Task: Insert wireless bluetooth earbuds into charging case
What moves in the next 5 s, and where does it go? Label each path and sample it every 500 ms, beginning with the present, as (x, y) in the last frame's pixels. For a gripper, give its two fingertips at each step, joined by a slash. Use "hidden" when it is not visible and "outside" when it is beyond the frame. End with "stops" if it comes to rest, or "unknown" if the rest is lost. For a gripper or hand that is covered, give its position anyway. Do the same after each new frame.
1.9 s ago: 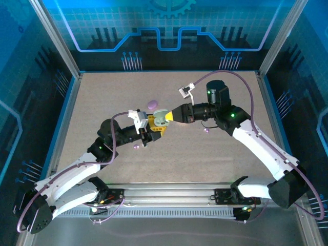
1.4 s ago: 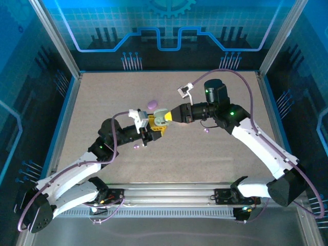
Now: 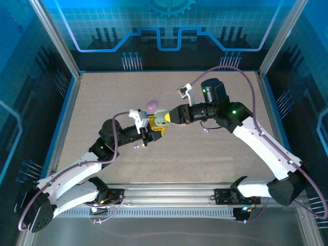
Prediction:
mint green charging case: (162, 118) (159, 117) (152, 116) (148, 114) (147, 115) (146, 115) (147, 115) (148, 114) stops
mint green earbud: (166, 120) (163, 119) (156, 118) (153, 117) (152, 117) (151, 117) (152, 117) (154, 117) stops
mint green earbud: (145, 145) (145, 145) (145, 145) (145, 145) (145, 145) (145, 145) hidden (179, 155) stops
robot's left gripper: (163, 119)/(166, 125) (162, 117)/(165, 124) (152, 115)/(156, 122) (150, 114)/(154, 122) (148, 115)/(152, 122) (148, 115)/(152, 122) (148, 115)/(152, 122) (149, 115)/(154, 122) stops
robot's right gripper: (165, 117)/(169, 116) (173, 114)/(177, 113) (177, 119)/(182, 121) (148, 134)/(153, 135) (139, 143)/(145, 141) (142, 145)/(147, 143) (151, 148)/(153, 147) (173, 154)/(177, 153) (178, 155)/(182, 152) (178, 147)/(184, 145) (172, 156)/(179, 155)

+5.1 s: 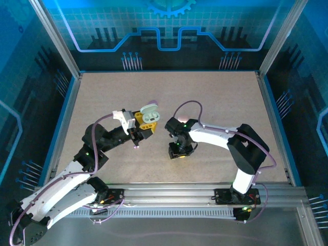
mint green charging case: (150, 114) (150, 114) (150, 114) (150, 114) (150, 114) (150, 114) (150, 114) (150, 114) (150, 114) (158, 117) (167, 119)
mint green earbud: (155, 116) (155, 116) (155, 116) (155, 116) (155, 116) (155, 116) (155, 116) (155, 116) (155, 116) (163, 119) hidden
mint green earbud: hidden hidden hidden hidden (180, 154) (179, 153) (179, 153) (179, 153) (180, 151) hidden (170, 121)
robot's left gripper: (151, 114)/(156, 121) (151, 114)/(155, 121) (151, 114)/(156, 121) (152, 114)/(156, 120) (152, 114)/(156, 120) (152, 114)/(156, 120) (152, 114)/(156, 120) (152, 114)/(156, 120) (151, 114)/(156, 120) (158, 116)/(162, 123) (169, 119)/(172, 126)
robot's right gripper: (172, 157)/(179, 157) (174, 159)/(181, 158) (179, 159)/(187, 158) (175, 154)/(183, 154) (175, 153)/(182, 153) (174, 151)/(179, 150) (175, 150)/(179, 150) (176, 151)/(180, 150) (176, 150)/(179, 150) (185, 122)/(188, 122) (173, 117)/(174, 117)

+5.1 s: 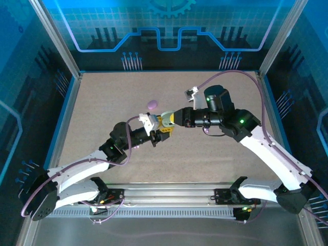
mint green charging case: (169, 119) (170, 120) (170, 120) (170, 120) (170, 120) (170, 119) (170, 119) (170, 121) (171, 123) (173, 124) (173, 126)
robot's left gripper: (169, 119)/(173, 126) (170, 119)/(174, 125) (170, 118)/(174, 125) (170, 118)/(174, 125) (170, 118)/(174, 125) (170, 118)/(174, 124) (170, 118)/(174, 124) (170, 119)/(174, 125) (172, 122)/(176, 129) stops
robot's right gripper: (170, 117)/(172, 118) (164, 119)/(167, 119) (163, 119)/(166, 120) (163, 119)/(167, 120) (164, 119)/(168, 119) (165, 118)/(169, 119) (165, 117)/(170, 118) (180, 112)/(187, 112) (193, 104)/(201, 107) (179, 106)/(187, 110) (173, 115)/(181, 118)

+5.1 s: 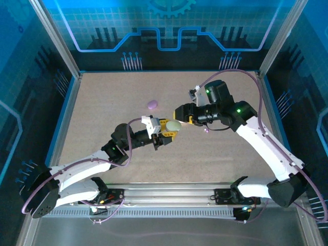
mint green charging case: (173, 126) (173, 126) (172, 125) (172, 124) (172, 124) (174, 121) (181, 122) (188, 127) (193, 125) (196, 117) (197, 118)
robot's left gripper: (174, 123)/(177, 130) (174, 123)/(177, 130) (173, 121)/(177, 128) (173, 121)/(176, 127) (173, 120)/(177, 128) (170, 119)/(177, 130) (167, 116)/(175, 129) (156, 112)/(168, 125) (147, 112)/(162, 124) stops
robot's right gripper: (173, 116)/(181, 119) (173, 124)/(178, 127) (171, 124)/(173, 127) (171, 123)/(173, 125) (172, 122)/(174, 124) (174, 120)/(176, 121) (184, 115)/(186, 117) (188, 124)/(191, 126) (193, 122)/(195, 124) (195, 115)/(198, 117) (195, 115)/(199, 118)

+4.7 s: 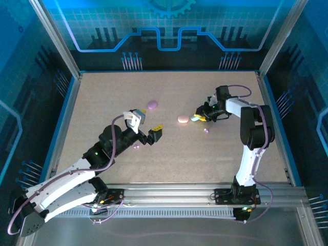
purple charging case: (152, 105) (152, 105) (152, 105) hidden hidden hidden hidden hidden (167, 100) (176, 106) (177, 119)
robot's left gripper: (144, 112)/(161, 124) (143, 110)/(160, 121) (138, 109)/(153, 110) (147, 104)/(159, 108) (143, 106)/(152, 111) (146, 104)/(153, 109) (148, 104)/(154, 109) (149, 105)/(154, 109) (152, 105)/(156, 109) (173, 106)/(175, 114) (174, 117)/(175, 125)
robot's right gripper: (196, 115)/(198, 117) (196, 116)/(201, 120) (200, 108)/(208, 114) (202, 111)/(211, 117) (202, 119)/(211, 126) (201, 121)/(209, 128) (201, 121)/(209, 128) (201, 121)/(209, 128) (200, 121)/(208, 128) (197, 113)/(201, 118) (183, 116)/(187, 119)

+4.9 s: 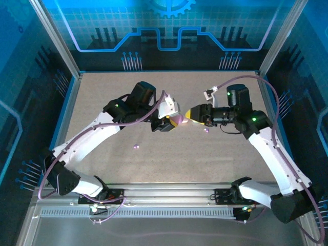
purple charging case: (177, 119) (176, 118) (176, 115) (177, 112) (177, 109) (175, 110) (174, 111) (173, 111) (172, 110) stops
robot's left gripper: (174, 118)/(175, 125) (174, 117)/(175, 125) (173, 117)/(174, 125) (166, 111)/(171, 125) (167, 101)/(173, 115) (173, 107)/(175, 114) (173, 110)/(175, 116) (172, 112)/(174, 119) (173, 106)/(176, 116) (172, 104)/(175, 114) (172, 103)/(175, 114)
robot's right gripper: (186, 114)/(190, 117) (179, 118)/(183, 121) (177, 117)/(180, 119) (180, 115)/(182, 116) (180, 107)/(181, 109) (177, 108)/(178, 111) (179, 108)/(181, 112) (176, 113)/(177, 115) (176, 108)/(176, 110) stops

